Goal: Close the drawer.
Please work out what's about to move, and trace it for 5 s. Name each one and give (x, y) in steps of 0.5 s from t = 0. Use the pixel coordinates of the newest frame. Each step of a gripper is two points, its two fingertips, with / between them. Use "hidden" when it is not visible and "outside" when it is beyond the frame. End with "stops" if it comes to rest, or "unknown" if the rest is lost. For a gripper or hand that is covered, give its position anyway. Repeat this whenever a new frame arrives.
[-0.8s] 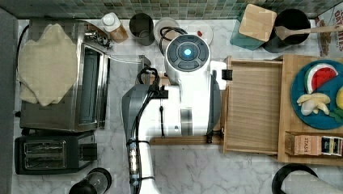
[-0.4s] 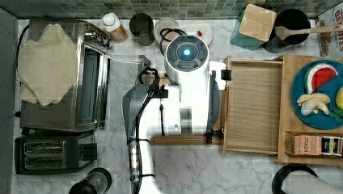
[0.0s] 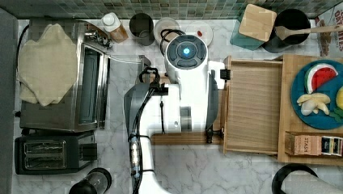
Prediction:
wooden drawer with black handle: (254, 106) (254, 106) (254, 106) (254, 106) (254, 106) (254, 106) (256, 106) (263, 106) (275, 107) (300, 107) (306, 108)
gripper: (191, 92)/(187, 88) (190, 92)/(185, 89) (188, 105)/(184, 103) (190, 105)/(186, 104) (197, 96)/(192, 96) (205, 97)/(200, 96) (213, 102)/(209, 101) (219, 102)/(215, 101) (233, 103)/(229, 103) (260, 105)/(256, 104) (264, 104)/(260, 103)

